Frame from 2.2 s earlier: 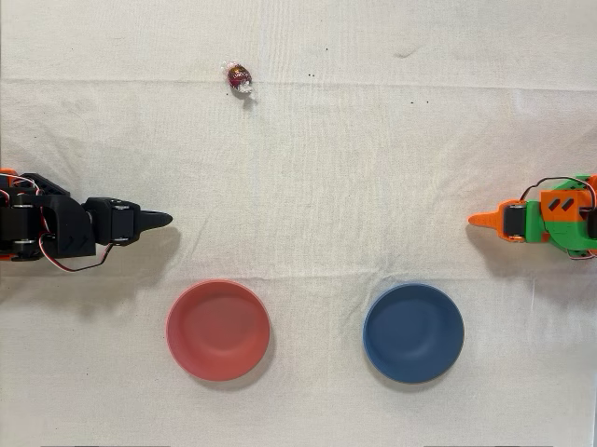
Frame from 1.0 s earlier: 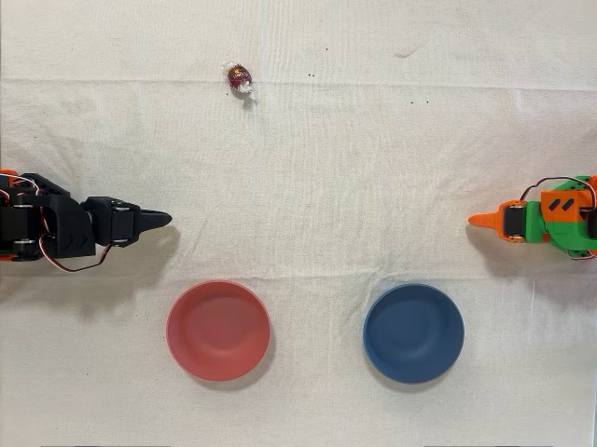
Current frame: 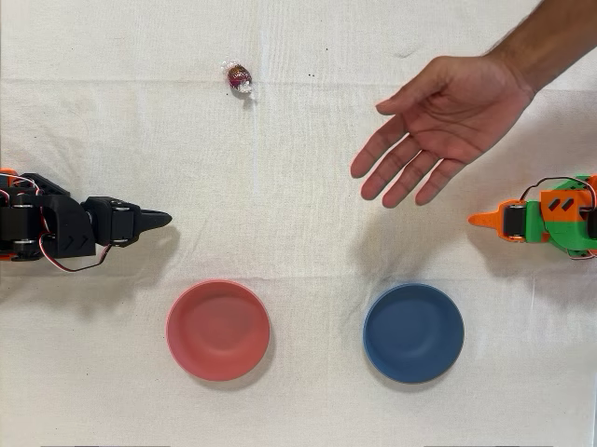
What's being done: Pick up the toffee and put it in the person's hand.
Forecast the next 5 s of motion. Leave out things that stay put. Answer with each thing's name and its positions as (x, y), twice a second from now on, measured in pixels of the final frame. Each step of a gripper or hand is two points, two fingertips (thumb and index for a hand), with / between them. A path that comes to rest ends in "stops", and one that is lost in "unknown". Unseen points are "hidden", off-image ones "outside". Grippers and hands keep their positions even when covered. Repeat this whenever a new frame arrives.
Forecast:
person's hand: (379, 108)/(354, 174) (391, 117)/(365, 180) (395, 121)/(369, 183) (389, 108)/(364, 174) (386, 116)/(362, 181) (380, 123)/(357, 187) (373, 130)/(350, 192) (369, 131)/(346, 192) (367, 126)/(344, 188) (364, 129)/(342, 191) (358, 134)/(337, 195)
gripper: (167, 216)/(167, 216) (167, 216)/(167, 216) (167, 216)/(167, 216) (167, 216)/(167, 216) (169, 216)/(180, 220) (172, 216)/(185, 222) (168, 216)/(182, 223) (164, 211)/(180, 219) (171, 172)/(193, 173) (204, 139)/(229, 134) (221, 115)/(250, 109)

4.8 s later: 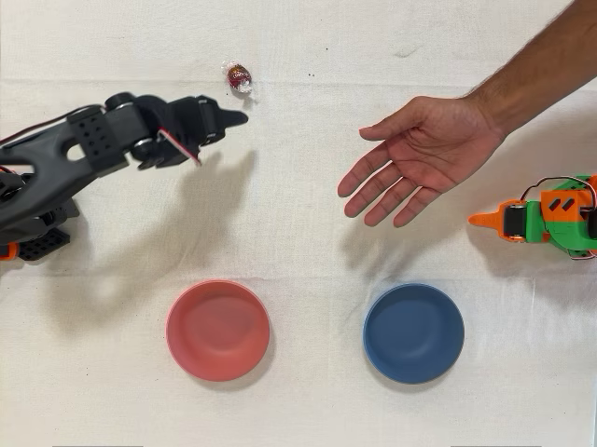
red wrapped toffee: (239, 78) (239, 78) (240, 78) (241, 78) (242, 79) (242, 79) (242, 79) (242, 79) (242, 81) (245, 94) (264, 119)
person's hand: (362, 133)/(340, 194) (353, 135)/(332, 195) (344, 134)/(323, 194) (337, 135)/(315, 195) (335, 135)/(313, 195) (332, 134)/(311, 194) (331, 134)/(310, 194) (331, 135)/(310, 194) (331, 136)/(310, 195) (332, 136)/(312, 196) (332, 128)/(311, 191)
gripper: (215, 128)/(244, 122) (231, 96)/(259, 88) (228, 81)/(256, 73) (227, 75)/(256, 66) (231, 74)/(264, 68) (235, 82)/(267, 80) (230, 86)/(256, 86) (228, 87)/(246, 86) (229, 85)/(246, 84) (236, 91)/(253, 90) (258, 113)/(275, 112)

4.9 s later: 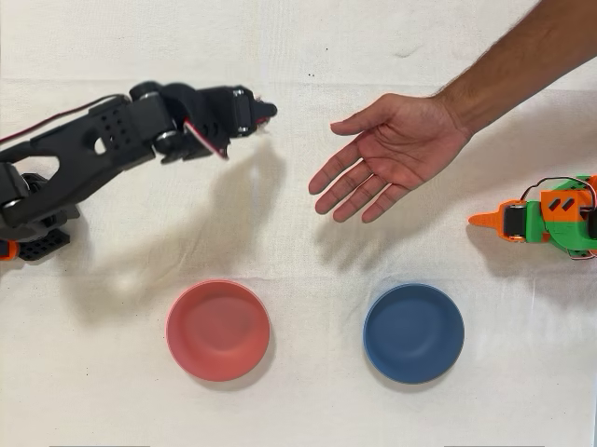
red wrapped toffee: (259, 115) (282, 136) (304, 158) (327, 171) (350, 178) (373, 184) (381, 180) hidden hidden hidden hidden
person's hand: (333, 128)/(312, 192) (330, 130)/(310, 189) (327, 132)/(308, 186) (324, 134)/(306, 186) (322, 134)/(304, 188) (320, 135)/(302, 189) (324, 137)/(310, 194) outside outside outside outside
gripper: (253, 105)/(271, 104) (278, 147)/(295, 149) (301, 164)/(317, 167) (337, 157)/(353, 160) (365, 163)/(379, 167) (369, 166)/(386, 171) (367, 165)/(388, 171) (314, 174)/(336, 176) (237, 187)/(248, 186) (179, 218)/(179, 218) (158, 218)/(158, 218)

